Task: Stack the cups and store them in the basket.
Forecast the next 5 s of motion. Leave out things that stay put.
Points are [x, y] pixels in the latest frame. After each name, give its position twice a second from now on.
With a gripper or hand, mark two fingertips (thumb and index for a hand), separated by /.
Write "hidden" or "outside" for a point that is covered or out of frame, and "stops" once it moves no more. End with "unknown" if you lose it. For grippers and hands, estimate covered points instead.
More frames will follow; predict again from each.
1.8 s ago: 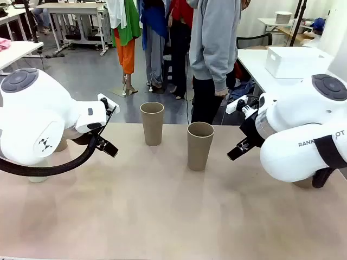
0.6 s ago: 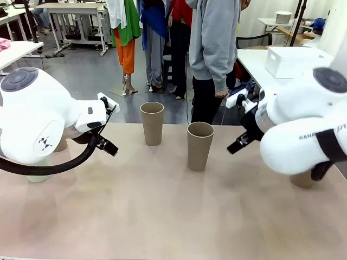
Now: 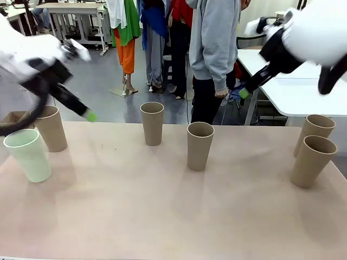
hand on the left: [226, 97]/[223, 97] [227, 97]/[224, 97] [227, 97]/[224, 97] [227, 97]/[224, 97] [227, 97]/[224, 97] [226, 96]/[223, 96] [221, 94]/[217, 94] [205, 93]/[202, 93] [180, 100]/[177, 99] [154, 107]/[151, 107] [135, 111]/[132, 111]
hand on the right: outside outside outside outside outside outside outside [223, 83]/[224, 83] [223, 91]/[225, 90] [216, 99]/[219, 99] [206, 106]/[209, 105]
robot's left gripper: [93, 120]/[82, 108] [12, 100]/[17, 89] [20, 123]/[29, 108] [30, 131]/[40, 111] stops
robot's right gripper: [260, 85]/[242, 95] [309, 88]/[304, 100] [328, 106]/[325, 121] [332, 104]/[329, 118] stops

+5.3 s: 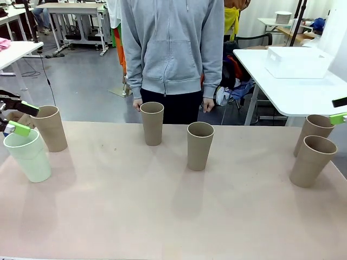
hand on the left: [140, 110]/[137, 109] [137, 112]/[133, 112] [135, 114]/[132, 114] [138, 114]/[135, 115] stops
robot's left gripper: [29, 132]/[39, 113] [29, 132]/[39, 113] [29, 132]/[39, 113] [29, 132]/[39, 113] [22, 112]/[33, 96] outside outside outside/[0, 116] outside outside outside
robot's right gripper: [332, 106]/[330, 120] [332, 106]/[330, 120] [332, 106]/[330, 120] [332, 106]/[330, 120] [327, 74]/[324, 83] [334, 55]/[340, 57] outside outside outside [346, 99]/outside [337, 108]/outside

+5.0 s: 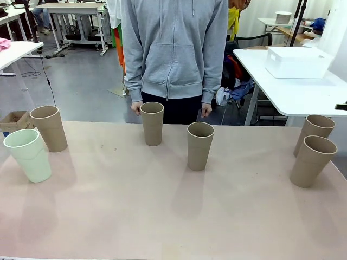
robot's left gripper: outside outside outside/[0, 134] outside/[14, 134] [9, 156]/[21, 138] [11, 159]/[24, 140] [14, 163]/[28, 144] [19, 164]/[33, 146] [20, 165]/[34, 147] [17, 170]/[34, 151] [16, 171]/[33, 153]
robot's right gripper: [337, 108]/outside [332, 112]/[344, 123] [331, 113]/[343, 124] [322, 125]/[335, 137] [316, 134]/[330, 146] [316, 136]/[330, 148] [317, 136]/[331, 149] [316, 137]/[330, 149] [313, 139]/[327, 151] [313, 138]/[327, 150] [310, 136]/[323, 148]

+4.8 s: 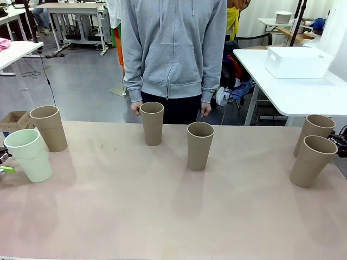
light green cup: [30, 155] [30, 155] [30, 155] [31, 156] [33, 155] [33, 155] [36, 156] [40, 157] [42, 155] stops
brown cup: [313, 137] [313, 137] [311, 137] [308, 136] [306, 136] stops
robot's left gripper: [16, 171]/[33, 152] [16, 172]/[33, 153] [17, 174]/[35, 155] [18, 174]/[36, 155] [23, 168]/[40, 150] [30, 169]/[47, 150] [40, 170]/[54, 152] [43, 171]/[58, 153] [50, 165]/[59, 152] [46, 167]/[59, 151] [47, 165]/[59, 149]
robot's right gripper: [311, 137]/[324, 149] [309, 135]/[321, 147] [306, 136]/[318, 148] [302, 136]/[313, 148] [299, 136]/[310, 147] [295, 136]/[304, 147] [295, 135]/[305, 146] stops

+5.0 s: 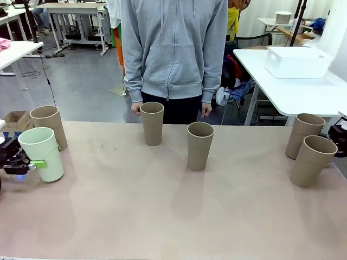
light green cup: [42, 154] [36, 142] [16, 125] [9, 107] [44, 117] [64, 128] [64, 137] [62, 137] [55, 138] stops
brown cup: [305, 136] [308, 119] [319, 101] [324, 94] [328, 123] [329, 143] [326, 147] [321, 143] [309, 134] [301, 131] [296, 129]
robot's left gripper: [47, 165]/[59, 149] [40, 153]/[54, 136] [15, 139]/[32, 118] [8, 124]/[26, 101] [63, 129]/[74, 110] [75, 142]/[85, 124] [74, 150]/[83, 131] [70, 148]/[80, 128] [62, 150]/[74, 131] [64, 152]/[78, 133] [65, 150]/[79, 130]
robot's right gripper: [294, 136]/[303, 145] [298, 116]/[305, 126] [309, 96]/[316, 107] [312, 96]/[320, 106] [308, 127]/[317, 142] [317, 141]/[328, 159] [313, 145]/[325, 163] [308, 138]/[320, 158] [294, 131]/[302, 149] [280, 128]/[287, 146] [280, 128]/[287, 145]

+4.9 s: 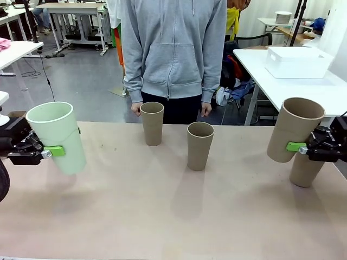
brown cup: hidden hidden hidden hidden hidden hidden hidden hidden hidden [31, 51] [29, 62]
brown cup: [313, 161] [313, 161] [313, 161] [313, 161] [313, 161] [313, 161] [313, 161] [310, 158] [304, 127] [319, 48] [316, 79]
hand on the left: [141, 115]/[138, 115] [142, 115]/[138, 115] [141, 115]/[138, 115] [140, 115]/[136, 115] [123, 110]/[113, 110] [81, 99]/[55, 96] [73, 110]/[44, 103] [66, 118]/[36, 107] [63, 98]/[32, 91] [49, 37]/[11, 35] [51, 48]/[1, 33]
hand on the right: [202, 116]/[206, 115] [203, 116]/[207, 115] [205, 116]/[209, 115] [208, 116]/[212, 115] [226, 114]/[235, 114] [269, 112]/[288, 113] [287, 130]/[308, 127] [300, 141]/[323, 137] [293, 113]/[323, 110] [297, 41]/[344, 38] [293, 68]/[344, 72]

